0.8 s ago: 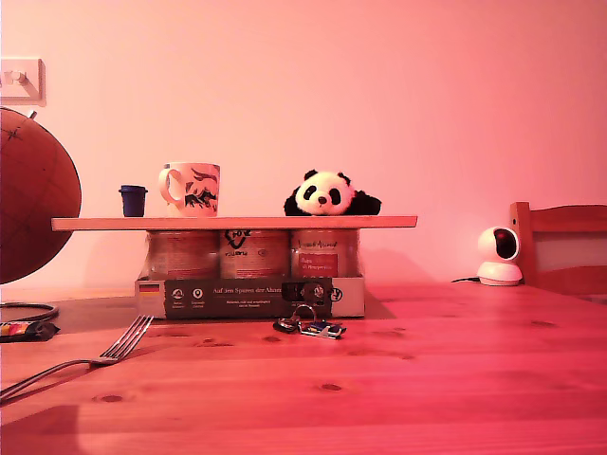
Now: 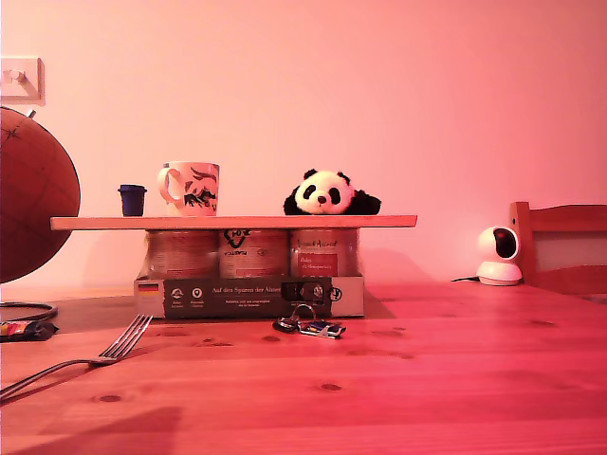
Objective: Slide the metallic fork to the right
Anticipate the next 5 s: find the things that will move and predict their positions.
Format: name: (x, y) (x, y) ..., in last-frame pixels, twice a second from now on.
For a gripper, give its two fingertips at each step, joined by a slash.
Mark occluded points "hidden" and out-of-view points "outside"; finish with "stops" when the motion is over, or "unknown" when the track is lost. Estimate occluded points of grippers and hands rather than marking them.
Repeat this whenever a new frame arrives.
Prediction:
metal fork: (76, 363) (76, 363) (76, 363) (76, 363) (76, 363) (79, 366) (96, 376) (147, 384) (231, 386) (314, 389) (340, 389)
left black gripper: outside outside (7, 234)/(24, 218) (31, 274)/(61, 265) (39, 335)/(71, 333) (53, 377)/(75, 377) (84, 386)/(96, 384) (141, 390)/(153, 387) (230, 385)/(241, 382) (319, 380)/(329, 376) (338, 367)/(353, 361)
right black gripper: outside (573, 107)/(575, 118) (564, 140)/(567, 156) (561, 149)/(565, 165) (562, 149)/(566, 165) (562, 150)/(566, 166) (562, 149)/(566, 166) (562, 146)/(566, 163) (561, 140)/(564, 157) (560, 134)/(562, 151) (560, 134)/(562, 151)

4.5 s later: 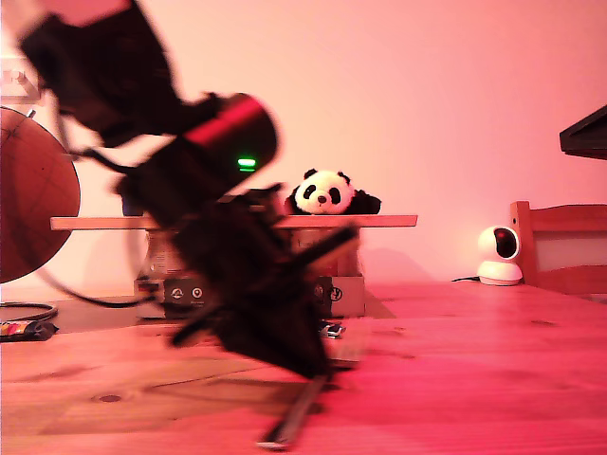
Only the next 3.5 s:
metal fork: (314, 389) (340, 389) (366, 390) (392, 391) stops
left black gripper: (319, 380)/(329, 376) (338, 367)/(353, 361) (357, 354)/(378, 345) (377, 341)/(402, 330) (279, 285)/(289, 282) (170, 159)/(176, 157) outside outside
right black gripper: (560, 134)/(562, 151) (560, 134)/(562, 151) (560, 134)/(562, 151) (560, 134)/(562, 151) (571, 140)/(574, 155) outside outside outside

